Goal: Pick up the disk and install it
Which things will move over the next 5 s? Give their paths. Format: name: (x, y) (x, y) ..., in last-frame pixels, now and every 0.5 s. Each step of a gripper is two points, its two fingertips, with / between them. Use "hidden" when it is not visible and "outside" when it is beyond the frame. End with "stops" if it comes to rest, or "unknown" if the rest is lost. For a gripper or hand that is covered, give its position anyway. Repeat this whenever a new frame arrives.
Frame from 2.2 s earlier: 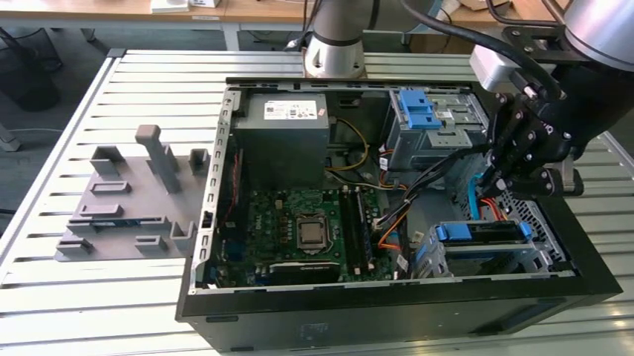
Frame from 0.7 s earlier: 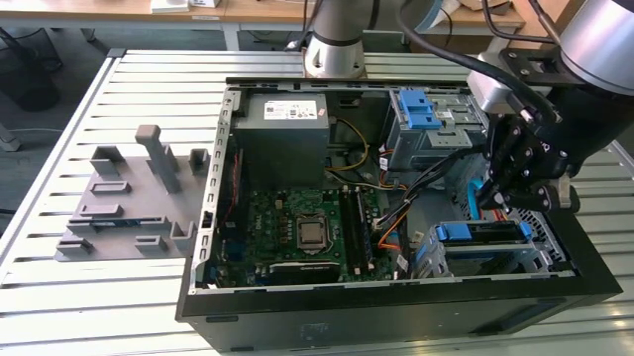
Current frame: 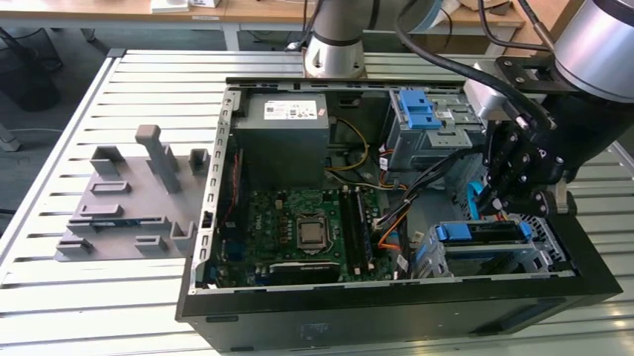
black robot gripper: (476, 207)/(478, 213) (476, 207)/(478, 213) (476, 208)/(478, 214) (474, 210)/(477, 216) (474, 213)/(477, 219) (474, 216)/(477, 222) (474, 218)/(477, 223) stops

